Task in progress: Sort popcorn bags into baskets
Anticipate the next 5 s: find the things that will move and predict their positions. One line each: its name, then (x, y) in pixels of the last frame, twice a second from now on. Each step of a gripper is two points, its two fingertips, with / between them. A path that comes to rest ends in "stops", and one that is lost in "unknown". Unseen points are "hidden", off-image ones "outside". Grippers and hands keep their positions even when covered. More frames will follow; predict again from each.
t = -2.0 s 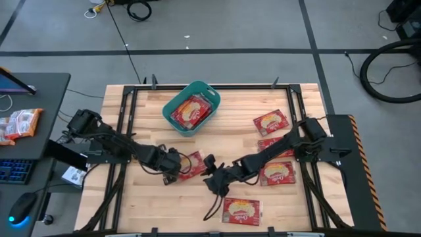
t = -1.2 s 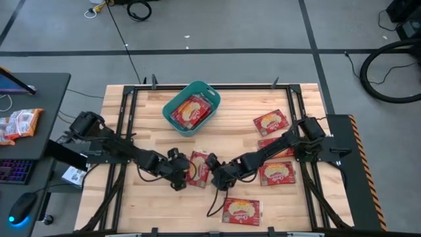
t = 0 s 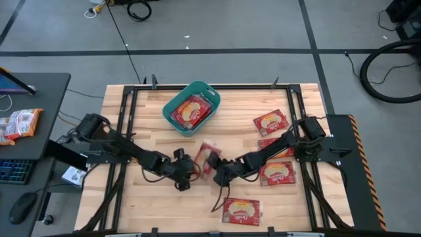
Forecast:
red popcorn bag: (206, 160) (209, 130) (202, 113) (195, 110) (195, 113) stops
red popcorn bag: (271, 122) (271, 122) (271, 122) (271, 122) (271, 122) (271, 122) (271, 122) (260, 130) (232, 157) (229, 160) (228, 159)
robot's left gripper: (194, 167)/(195, 173) (194, 165)/(195, 171) (195, 166)/(196, 172) (195, 166)/(196, 172) (194, 165)/(195, 171) (193, 165)/(194, 171) (193, 165)/(194, 171) (193, 165)/(194, 171) (201, 163)/(202, 169) (209, 164)/(210, 169) (208, 165)/(210, 170)
robot's right gripper: (209, 164)/(209, 163) (215, 133)/(215, 132) (204, 115)/(204, 114) (198, 115)/(197, 113) (208, 123)/(207, 118) (241, 129)/(241, 124) (265, 125)/(268, 121) (259, 131)/(261, 128) (231, 159)/(230, 155) (241, 165)/(238, 161) (239, 166)/(235, 161)

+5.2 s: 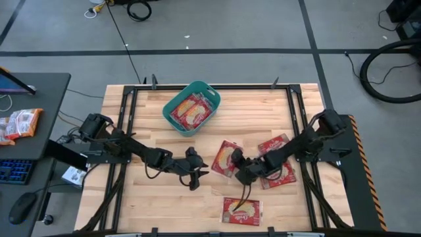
red popcorn bag: (227, 159) (225, 155) (215, 136) (200, 115) (193, 110) (196, 111) stops
red popcorn bag: (241, 211) (241, 211) (241, 211) (241, 211) (241, 211) (241, 211) (241, 211) (239, 204) (233, 187) (227, 169) (225, 162)
robot's left gripper: (208, 167)/(210, 172) (203, 169)/(203, 175) (194, 168)/(194, 174) (195, 167)/(196, 173) (193, 168)/(194, 174) (192, 168)/(193, 174) (191, 168)/(192, 173) (191, 165)/(193, 171) (192, 164)/(193, 170) (193, 165)/(194, 170) (199, 164)/(200, 170)
robot's right gripper: (235, 166)/(232, 162) (231, 161)/(231, 161) (220, 142)/(220, 142) (205, 121)/(205, 121) (198, 114)/(197, 113) (208, 123)/(206, 119) (232, 161)/(230, 157) (240, 204)/(237, 200) (245, 205)/(242, 202) (232, 164)/(232, 163) (227, 160)/(227, 158)

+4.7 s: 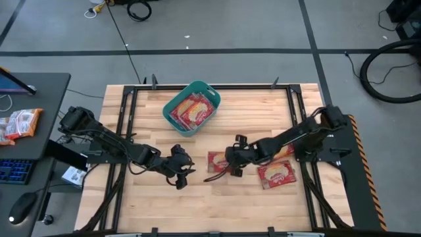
red popcorn bag: (225, 162) (225, 162) (225, 162) (226, 163) (227, 162) (225, 149) (223, 137) (206, 117) (196, 109) (194, 110) (199, 110)
robot's left gripper: (195, 165)/(196, 170) (202, 161)/(203, 166) (209, 157)/(210, 162) (210, 153)/(212, 158) (209, 161)/(211, 166) (208, 164)/(209, 170) (197, 159)/(199, 165) (190, 160)/(191, 166) (190, 164)/(190, 170) stops
robot's right gripper: (228, 157)/(228, 155) (228, 168)/(227, 165) (223, 181)/(222, 175) (223, 177)/(222, 169) (227, 171)/(225, 165) (230, 164)/(230, 163) (223, 144)/(223, 144) (204, 124)/(204, 123) (193, 117)/(193, 116) (203, 113)/(201, 109) (217, 128)/(216, 124)

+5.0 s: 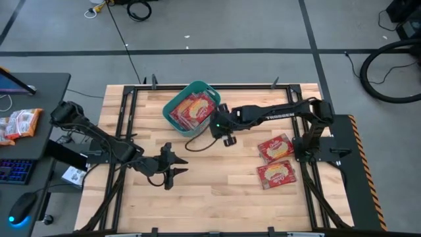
red popcorn bag: (276, 149) (276, 149) (276, 149) (267, 152) (231, 163) (230, 164) (228, 164) (228, 164) (228, 161) (230, 155) (218, 131)
robot's left gripper: (188, 164)/(189, 170) (188, 163)/(189, 169) (188, 161)/(189, 168) (188, 161)/(189, 167) (190, 159)/(191, 166) (199, 162)/(200, 168) (200, 163)/(201, 169) (199, 163)/(200, 169) (199, 163)/(200, 169) (196, 170)/(196, 176) (193, 169)/(193, 175)
robot's right gripper: (217, 128)/(216, 124) (245, 150)/(244, 145) (268, 153)/(268, 149) (264, 157)/(264, 153) (230, 166)/(228, 161) (234, 176)/(232, 171) (233, 177)/(230, 168) (235, 174)/(232, 166) (232, 175)/(229, 170) (232, 165)/(232, 165) (223, 133)/(223, 133)

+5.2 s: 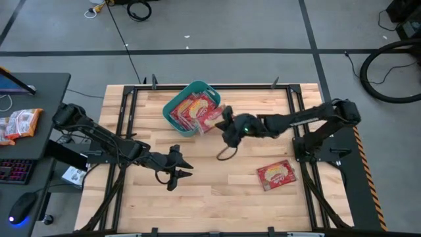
red popcorn bag: (212, 120) (196, 110) stops
red popcorn bag: (277, 175) (277, 175) (277, 175) (277, 175) (277, 175) (277, 176) (235, 165) (220, 156) (220, 156) (220, 156) (219, 152)
robot's left gripper: (193, 169)/(193, 175) (192, 168)/(192, 174) (191, 168)/(191, 174) (192, 167)/(192, 173) (192, 166)/(192, 172) (192, 165)/(192, 171) (193, 162)/(193, 168) (193, 158)/(194, 164) stops
robot's right gripper: (216, 125)/(216, 125) (197, 115)/(196, 115) (205, 114)/(204, 111) (223, 139)/(221, 135) (253, 169)/(251, 165) (278, 177)/(277, 173) (242, 168)/(241, 164) (233, 169)/(232, 165) (230, 167)/(226, 160) (228, 167)/(224, 159) (226, 164)/(224, 160)

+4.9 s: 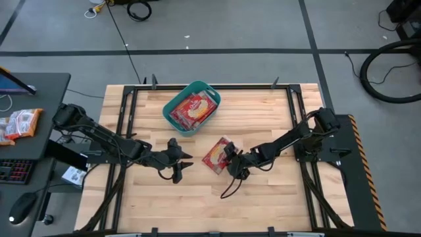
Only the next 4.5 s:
red popcorn bag: (219, 155) (220, 142) (208, 125) (195, 108) (192, 105) stops
robot's left gripper: (193, 158)/(194, 163) (193, 162)/(194, 167) (191, 162)/(192, 168) (191, 162)/(192, 168) (190, 163)/(191, 168) (189, 155)/(190, 160) (183, 143)/(183, 144) (175, 136)/(175, 136) (171, 132)/(171, 133) (165, 127)/(165, 127)
robot's right gripper: (226, 164)/(223, 159) (224, 151)/(223, 150) (212, 125)/(212, 125) (198, 112)/(198, 112) (201, 112)/(199, 109) (214, 111)/(214, 107) (233, 122)/(234, 118) (246, 127)/(247, 124) (257, 129)/(257, 126) (264, 128)/(264, 125)

